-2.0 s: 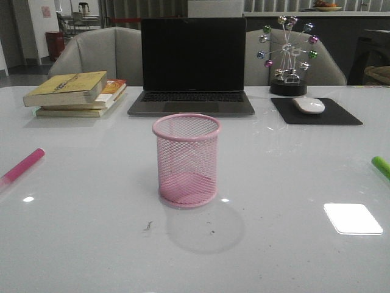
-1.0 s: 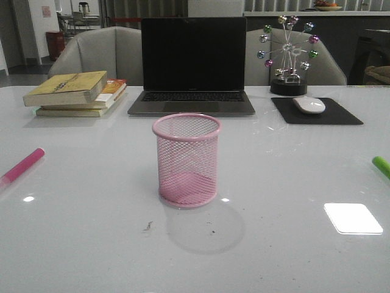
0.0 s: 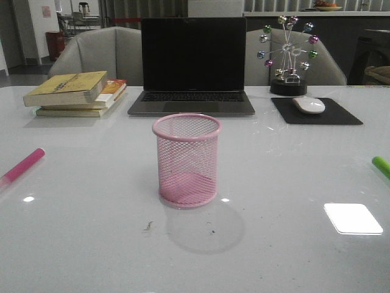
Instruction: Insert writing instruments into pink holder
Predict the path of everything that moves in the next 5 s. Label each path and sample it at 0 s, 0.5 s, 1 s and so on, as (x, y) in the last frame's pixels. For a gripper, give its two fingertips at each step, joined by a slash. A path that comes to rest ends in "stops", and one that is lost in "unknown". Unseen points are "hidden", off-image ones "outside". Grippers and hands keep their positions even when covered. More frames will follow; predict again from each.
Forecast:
green marker pen: (385, 169) (385, 169) (385, 169) (385, 169) (385, 169) (379, 155) (337, 110) (224, 54) (187, 97) (185, 140) (185, 148)
robot's right gripper: outside outside outside (382, 174)/outside (378, 175)/outside (384, 177)/outside (314, 80)/(332, 79) outside (171, 76)/(189, 73) (165, 76)/(197, 70) (262, 26)/(298, 21)

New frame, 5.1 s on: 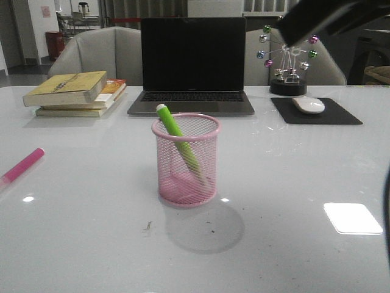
pink marker pen: (20, 168) (20, 168) (20, 168) (20, 168) (20, 168) (20, 168) (15, 142) (52, 37) (161, 27) (195, 86) (196, 133)
robot's left gripper: outside outside outside outside/(9, 141) (14, 153)/(45, 157) (17, 162)/(43, 164) (24, 140)/(36, 141) (62, 1)/(76, 1) outside (205, 59)/(219, 60) (203, 88)/(223, 91)
robot's right gripper: (296, 30)/(333, 24) outside stops

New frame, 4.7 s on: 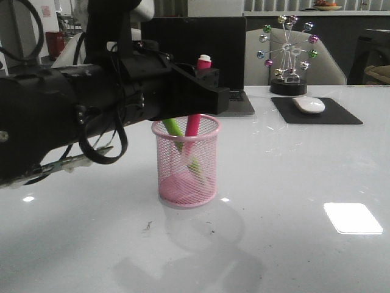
pink marker pen: (195, 112) (197, 151) stops
robot's left gripper: (207, 85)/(220, 86) (193, 93)/(219, 96) (134, 26)/(161, 28) outside outside outside outside outside outside outside outside

